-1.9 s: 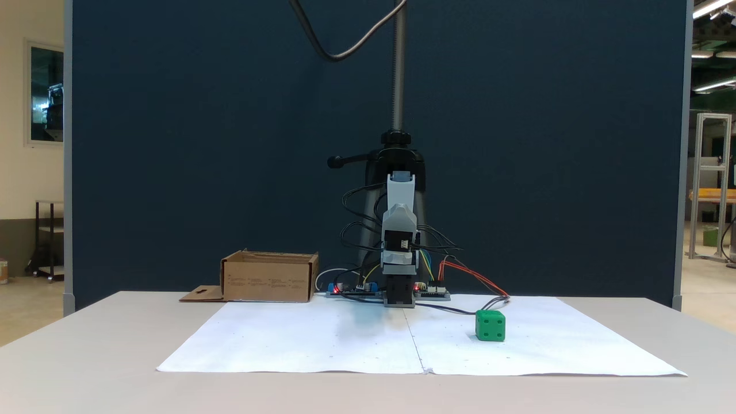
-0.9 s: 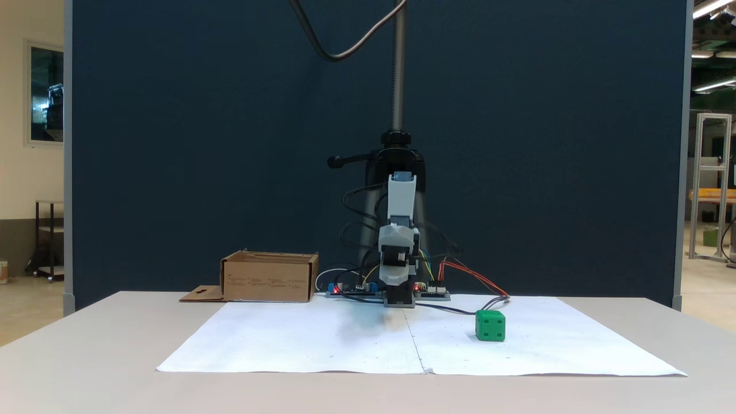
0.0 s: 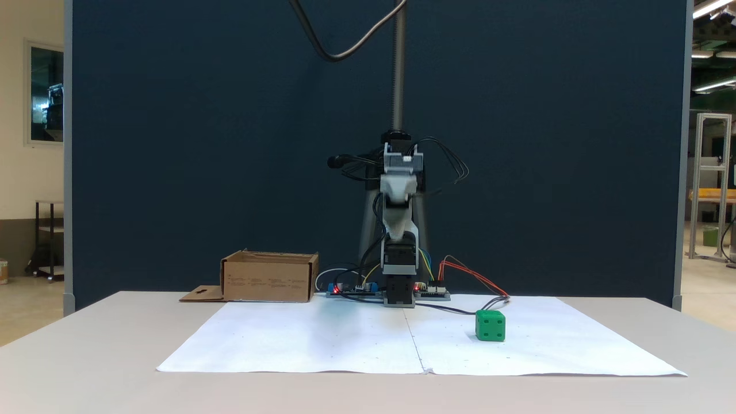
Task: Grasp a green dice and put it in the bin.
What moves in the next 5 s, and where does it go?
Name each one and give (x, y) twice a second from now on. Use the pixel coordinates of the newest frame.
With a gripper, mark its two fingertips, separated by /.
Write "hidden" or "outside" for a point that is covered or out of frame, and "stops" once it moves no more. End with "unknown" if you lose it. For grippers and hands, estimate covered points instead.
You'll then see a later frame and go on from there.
robot gripper: (398, 194)/(398, 200) (417, 222)/(415, 225) (444, 245)/(435, 252) (478, 263)/(464, 268) (498, 275)/(483, 279) (497, 277)/(485, 281) (495, 279)/(487, 283) (491, 290)/(486, 290) (490, 310)/(485, 308) (490, 328)/(484, 323) (491, 335)/(485, 328)

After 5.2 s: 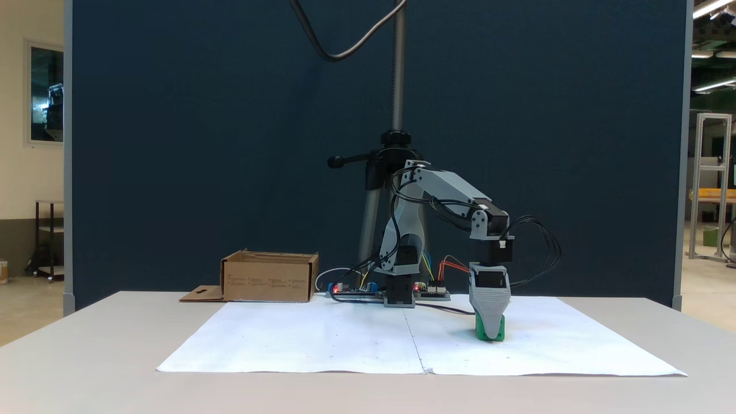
green dice: (490, 325) (490, 325) (489, 324) (489, 310) (430, 246) (357, 218) (273, 214) (277, 239) hidden hidden hidden
robot gripper: (491, 337)/(485, 329) (491, 337)/(485, 330) (489, 338)/(485, 331) (488, 328)/(485, 320) (422, 259)/(427, 259) (343, 226)/(358, 231) (254, 217)/(282, 225) (262, 245)/(291, 247) (256, 251)/(292, 256) (243, 247)/(281, 255) (270, 204)/(301, 229)

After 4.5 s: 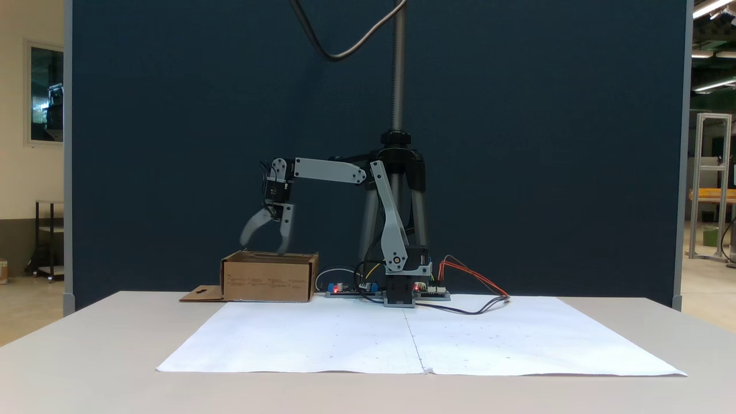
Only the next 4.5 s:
robot gripper: (243, 247)/(281, 255) (270, 204)/(301, 229) (297, 161)/(322, 204) (335, 175)/(352, 220) (373, 189)/(381, 237) (412, 204)/(411, 253) (407, 217)/(407, 261) (403, 223)/(403, 257) (403, 197)/(403, 208) (401, 162)/(401, 197)

